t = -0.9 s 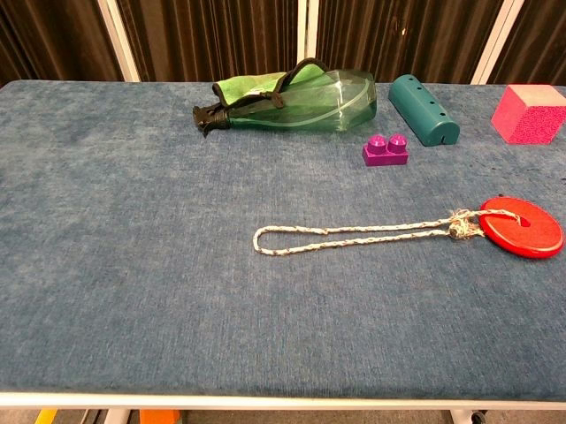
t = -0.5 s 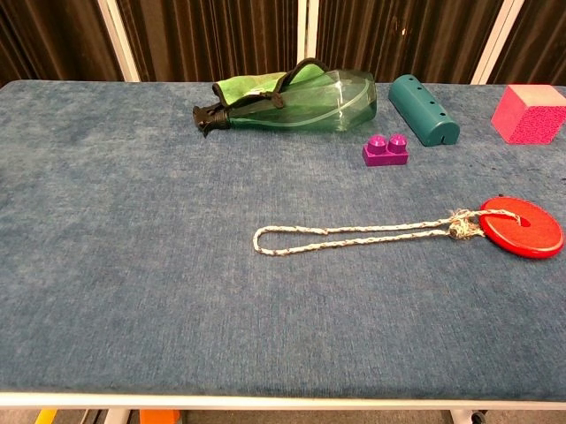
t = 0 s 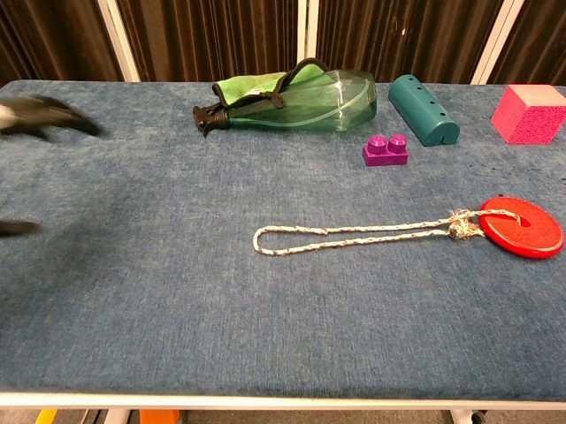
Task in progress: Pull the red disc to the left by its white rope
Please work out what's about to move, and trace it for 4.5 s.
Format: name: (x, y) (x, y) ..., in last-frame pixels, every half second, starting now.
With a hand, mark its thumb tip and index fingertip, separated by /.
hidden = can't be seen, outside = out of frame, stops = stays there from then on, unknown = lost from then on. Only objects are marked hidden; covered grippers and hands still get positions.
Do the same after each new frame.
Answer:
red disc: (522, 227) (522, 227) (522, 227) (482, 228) (426, 230) (346, 226) (197, 213) (62, 201) (20, 198) (20, 198)
white rope loop: (382, 233) (382, 233) (382, 233) (340, 239) (284, 241) (204, 197) (89, 168) (23, 175) (12, 181) (13, 202)
five-fingered robot hand: (39, 228)/(102, 133) (210, 282)/(282, 204) (217, 286)/(281, 226) (202, 288)/(268, 228) (182, 276)/(238, 224) (106, 185)/(119, 154) outside outside outside outside

